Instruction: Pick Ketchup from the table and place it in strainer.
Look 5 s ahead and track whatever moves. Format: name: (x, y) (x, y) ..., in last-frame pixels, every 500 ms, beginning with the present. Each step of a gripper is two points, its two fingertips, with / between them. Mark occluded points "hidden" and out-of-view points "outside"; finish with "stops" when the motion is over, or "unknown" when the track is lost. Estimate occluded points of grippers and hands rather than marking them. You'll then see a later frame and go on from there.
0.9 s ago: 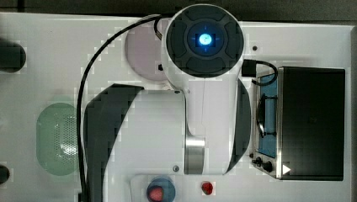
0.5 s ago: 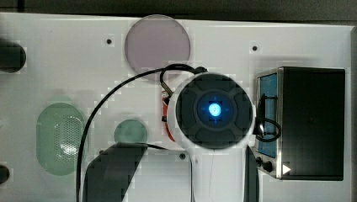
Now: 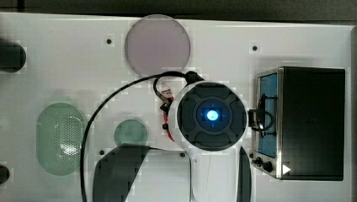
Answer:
red ketchup bottle: (170, 116) (170, 116) (170, 116) (170, 116) (170, 116) (170, 112) (173, 110) (151, 97) (106, 108) (56, 127) (58, 133)
gripper: (204, 139)/(175, 116) (199, 135)/(169, 128) (194, 122)/(167, 125) (191, 121)/(167, 124) (188, 122)/(166, 126) (184, 120)/(169, 123) (188, 119)/(171, 122) (179, 104)/(157, 109) (126, 110)/(102, 115) (65, 136)/(42, 138) (52, 147)/(31, 149)

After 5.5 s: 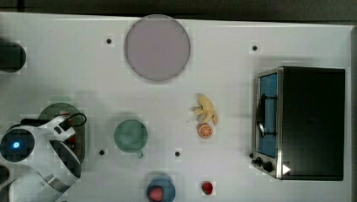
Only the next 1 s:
gripper: (73, 145)/(45, 144) (76, 112)/(44, 107) (152, 90)/(122, 70)

